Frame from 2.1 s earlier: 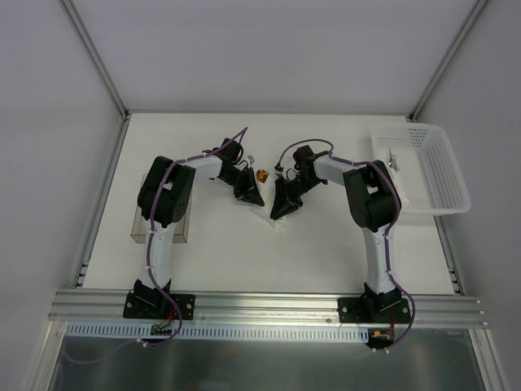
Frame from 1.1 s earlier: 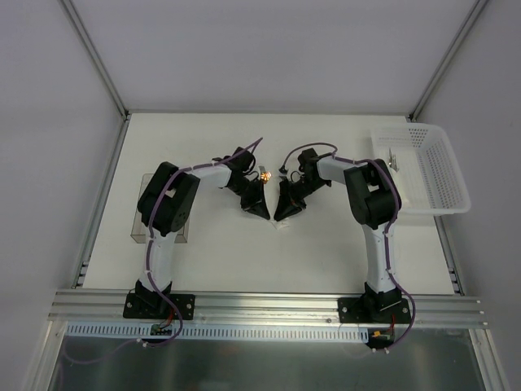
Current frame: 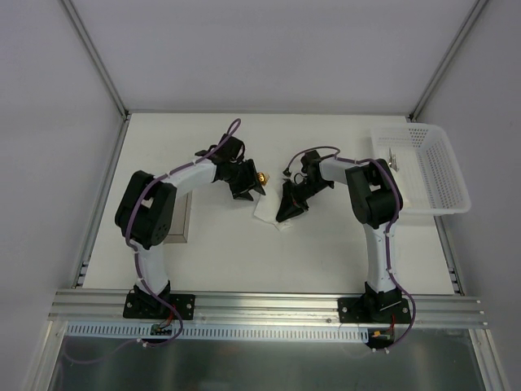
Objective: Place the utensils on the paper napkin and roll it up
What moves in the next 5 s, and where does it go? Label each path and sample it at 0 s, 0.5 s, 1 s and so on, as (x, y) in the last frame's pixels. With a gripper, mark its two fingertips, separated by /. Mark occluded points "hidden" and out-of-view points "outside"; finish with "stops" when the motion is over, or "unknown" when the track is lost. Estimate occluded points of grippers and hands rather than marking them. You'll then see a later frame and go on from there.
napkin roll with gold utensils: (270, 204) (270, 204) (270, 204) (271, 204) (271, 202) (275, 198) (281, 194) (283, 190) (283, 188) (282, 185) (281, 176)
robot's left gripper: (254, 198)/(265, 193) (257, 200)/(266, 195) (262, 196)/(267, 193) (265, 194)/(266, 194) (266, 191)/(267, 191) (273, 185)/(274, 185) (281, 179)/(282, 179) (284, 176)/(285, 175) (285, 174)/(286, 174) (281, 169)/(284, 166) (247, 133)/(262, 132)
robot's right gripper: (278, 220)/(279, 221) (278, 220)/(279, 221) (278, 220)/(279, 221) (277, 219)/(279, 220) (285, 193)/(292, 200) (284, 185)/(291, 192) (283, 178)/(287, 182) (283, 181)/(286, 185) (282, 183)/(284, 185) (282, 182)/(282, 183) (284, 173)/(285, 174)

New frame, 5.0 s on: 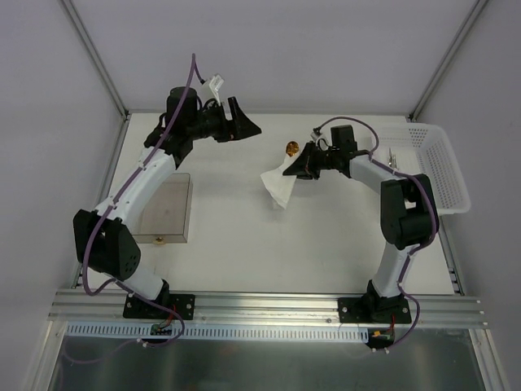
napkin roll with gold utensils: (282, 176) (279, 170) (279, 163) (278, 157) (278, 150) (278, 149) (272, 154) (265, 141) (266, 128) stops
robot's left gripper: (246, 132)/(261, 130) (267, 165)/(282, 168) (265, 167)/(280, 170) (269, 165)/(282, 167) (275, 161)/(281, 160) (279, 159)/(281, 158) (273, 164)/(275, 163) (268, 153)/(269, 152) (271, 141)/(271, 140) stops
robot's right gripper: (284, 174)/(284, 175) (281, 167)/(281, 168) (277, 158)/(277, 159) (275, 153)/(275, 154) (274, 145)/(274, 146) (273, 143)/(273, 144) (269, 139)/(268, 151) (273, 144)/(274, 154) (274, 140)/(275, 150) (272, 132)/(272, 142) (268, 137)/(269, 142)

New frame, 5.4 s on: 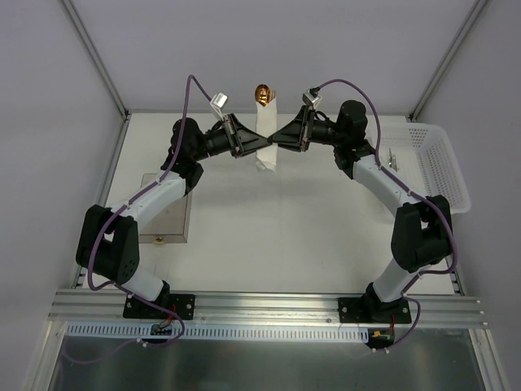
napkin roll with gold utensils: (266, 128) (266, 129) (266, 129) (266, 130) (267, 131) (315, 128) (362, 125) (391, 130) (417, 146) (407, 159) (393, 169)
robot's left gripper: (271, 141)/(271, 141) (271, 143)/(272, 142) (271, 143)/(272, 142) (271, 143)/(272, 142) (271, 144)/(272, 143) (261, 147)/(267, 140) (258, 145)/(268, 138) (260, 144)/(271, 137) (260, 145)/(271, 138) (260, 148)/(271, 141) (260, 150)/(271, 142)
robot's right gripper: (268, 139)/(268, 141) (267, 135)/(268, 142) (266, 135)/(266, 142) (265, 136)/(265, 141) (266, 138)/(266, 138) (285, 134)/(285, 134) (361, 131)/(361, 131) (394, 135)/(394, 135) (423, 147)/(423, 147) (410, 165)/(410, 165) (395, 173)/(395, 173)

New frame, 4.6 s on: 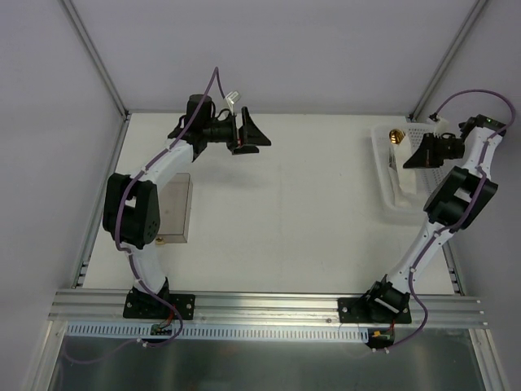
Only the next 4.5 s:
napkin roll with gold utensils: (403, 161) (391, 171) (389, 179) (390, 185) stops
robot's left gripper: (260, 149)/(271, 142) (260, 151)/(271, 143) (259, 152)/(271, 144) (259, 152)/(271, 144) (259, 152)/(271, 144) (259, 152)/(271, 143) (258, 151)/(271, 143) (257, 151)/(270, 143) (243, 150)/(261, 145) (217, 139)/(241, 139)
robot's right gripper: (405, 167)/(405, 167) (392, 176)/(392, 176) (389, 184)/(389, 184) (388, 190)/(389, 191) (387, 186)/(392, 190) (394, 176)/(400, 178) (397, 185)/(398, 185) (395, 196)/(395, 197) (397, 170)/(405, 173) (335, 178)/(352, 175)

